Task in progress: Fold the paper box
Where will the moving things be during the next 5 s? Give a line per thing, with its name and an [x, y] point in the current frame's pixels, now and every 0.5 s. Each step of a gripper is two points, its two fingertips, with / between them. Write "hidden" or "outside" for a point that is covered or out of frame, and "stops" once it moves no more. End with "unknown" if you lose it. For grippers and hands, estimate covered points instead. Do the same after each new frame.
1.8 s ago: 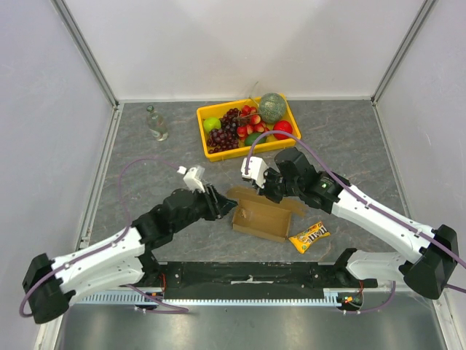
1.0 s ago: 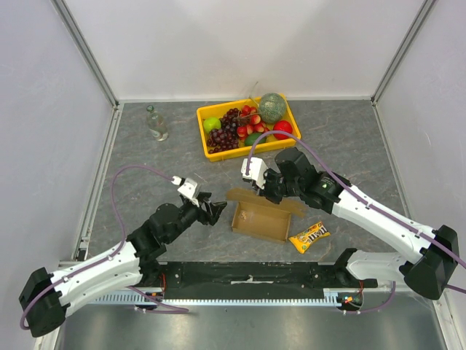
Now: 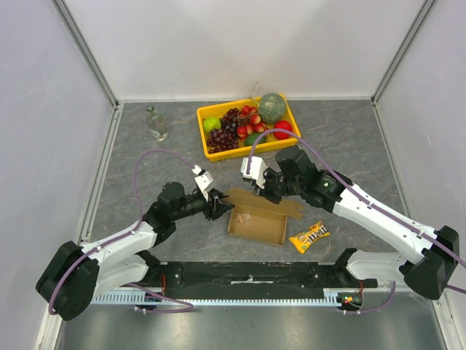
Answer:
brown cardboard box: [260, 217] [260, 217] [260, 216] [260, 215] [259, 216] [255, 209] [252, 203] [250, 200] stops
robot's left gripper: [229, 197]/[234, 204] [231, 200]/[231, 200] [231, 200]/[231, 200] [230, 199]/[230, 199] [230, 198]/[230, 198] [226, 194]/[226, 194] [223, 188]/[223, 188] [222, 183]/[222, 183] stops
robot's right gripper: [254, 192]/[254, 192] [253, 192]/[253, 192] [254, 194]/[263, 174] [287, 187]/[305, 176] [290, 194]/[309, 187] [291, 192]/[310, 185] [281, 198]/[298, 189] [279, 191]/[294, 182] [277, 189]/[288, 181] [276, 189]/[283, 184] [280, 189]/[281, 188]

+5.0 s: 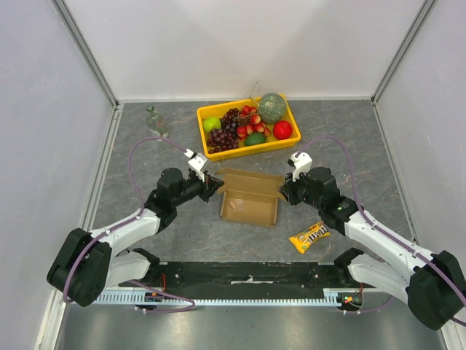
brown cardboard box: [250, 198] [252, 193] [253, 193] [255, 196] [257, 201] [258, 205] [258, 210] [257, 216] [255, 220] [254, 225] [253, 227]
robot's left gripper: [223, 182]/[223, 182] [224, 177]/[224, 177] [228, 177]/[228, 177] [232, 182]/[232, 182] [234, 186]/[234, 186] [235, 192]/[235, 192] [236, 198]/[236, 198] [236, 205]/[236, 205] [236, 212]/[236, 212] stops
robot's right gripper: [279, 188]/[281, 187] [279, 177]/[280, 177] [279, 177]/[280, 177] [281, 181]/[282, 180] [282, 186]/[283, 186] [282, 192]/[284, 192] [282, 197]/[285, 197] [281, 206]/[284, 206] [271, 218]/[283, 214] [264, 239]/[278, 230] [264, 252]/[279, 241]

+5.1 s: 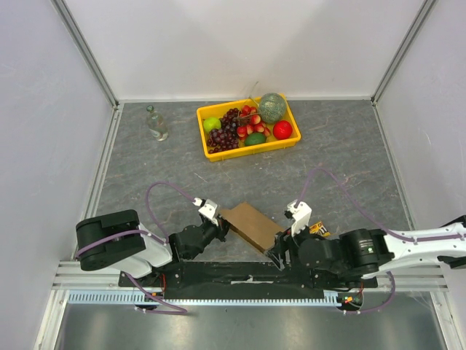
brown cardboard box: [253, 227] [252, 229] [252, 232] [252, 234] [252, 237] [252, 241] [253, 245] [253, 249] stops
robot's left gripper: [235, 215]/[235, 215] [233, 216]/[236, 217] [230, 218]/[235, 221] [222, 239]/[225, 241] [218, 245]/[218, 245] [217, 245]/[217, 245] [217, 246]/[217, 246] [217, 246]/[217, 246] [217, 242]/[217, 242] [219, 245]/[219, 245] [225, 245]/[225, 245]
robot's right gripper: [265, 252]/[279, 241] [265, 230]/[274, 225] [258, 216]/[265, 213] [247, 216]/[252, 214] [244, 225]/[248, 223] [246, 228]/[253, 224] [236, 229]/[238, 227] [237, 250]/[238, 249] [273, 239]/[281, 237] [295, 239]/[295, 239] [283, 242]/[283, 242]

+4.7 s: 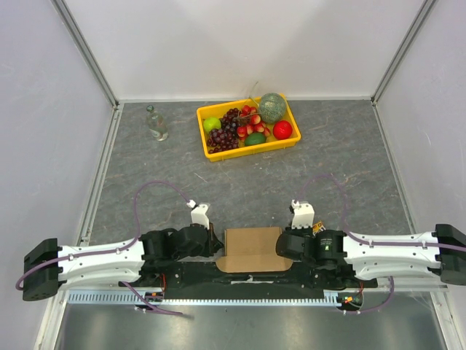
brown cardboard box: [253, 249] [253, 249] [251, 240] [251, 214] [251, 207] stops
robot's left gripper: [222, 244]/[222, 244] [225, 247]/[225, 247] [223, 239]/[223, 239] [224, 212]/[224, 212] [214, 199]/[214, 199] [227, 202]/[227, 202] [234, 211]/[234, 211] [211, 189]/[222, 192] [206, 198]/[220, 199] [215, 208]/[228, 211] [218, 210]/[230, 214]
robot's right gripper: [289, 241]/[289, 241] [282, 240]/[282, 240] [280, 232]/[280, 232] [279, 210]/[279, 210] [286, 193]/[292, 193] [269, 196]/[269, 196] [263, 206]/[263, 206] [278, 185]/[301, 182] [285, 199]/[308, 198] [271, 209]/[291, 210] [266, 216]/[285, 216]

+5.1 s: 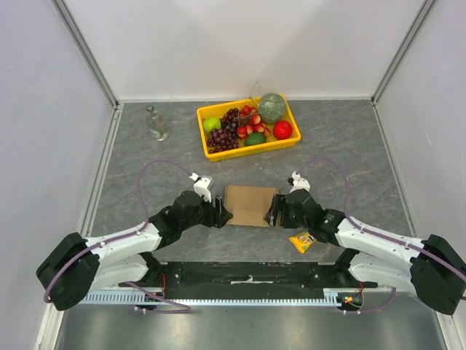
robot's left gripper: [219, 211]/[231, 215] [222, 215]/[233, 219] [224, 216]/[233, 220] [225, 218]/[233, 220] [226, 219]/[232, 220] [226, 219]/[232, 221] [225, 218]/[231, 219] [225, 218]/[231, 220] [225, 218]/[231, 220] [224, 218]/[230, 220] [222, 211]/[229, 213]
robot's right gripper: [266, 217]/[283, 218] [264, 216]/[278, 217] [265, 216]/[277, 217] [266, 218]/[277, 218] [266, 218]/[277, 219] [267, 219]/[277, 220] [269, 216]/[286, 216] [274, 195]/[277, 194] [261, 188]/[262, 187] [258, 186]/[259, 186] [258, 185]/[259, 185]

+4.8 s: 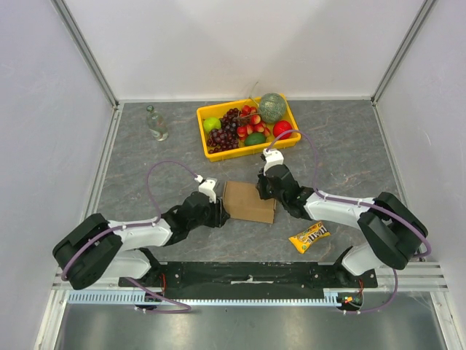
brown cardboard box: [250, 202] [250, 197] [252, 196] [254, 196] [255, 196] [256, 196] [258, 197] [263, 202] stops
robot's left gripper: [222, 214]/[228, 215] [219, 202]/[227, 203] [221, 198]/[229, 199] [228, 216]/[230, 217] [244, 221]/[244, 221] [249, 220]/[249, 220] [251, 219]/[251, 219] [237, 223]/[237, 223] [236, 201]/[236, 201] [248, 205]/[248, 205] [235, 198]/[235, 198]
robot's right gripper: [258, 185]/[258, 185] [258, 187]/[258, 187] [267, 194]/[267, 194] [290, 189]/[290, 189] [286, 192]/[286, 192] [277, 200]/[277, 200] [276, 211]/[276, 211] [285, 211]/[285, 211] [284, 201]/[284, 201] [276, 201]/[276, 201] [289, 194]/[289, 194]

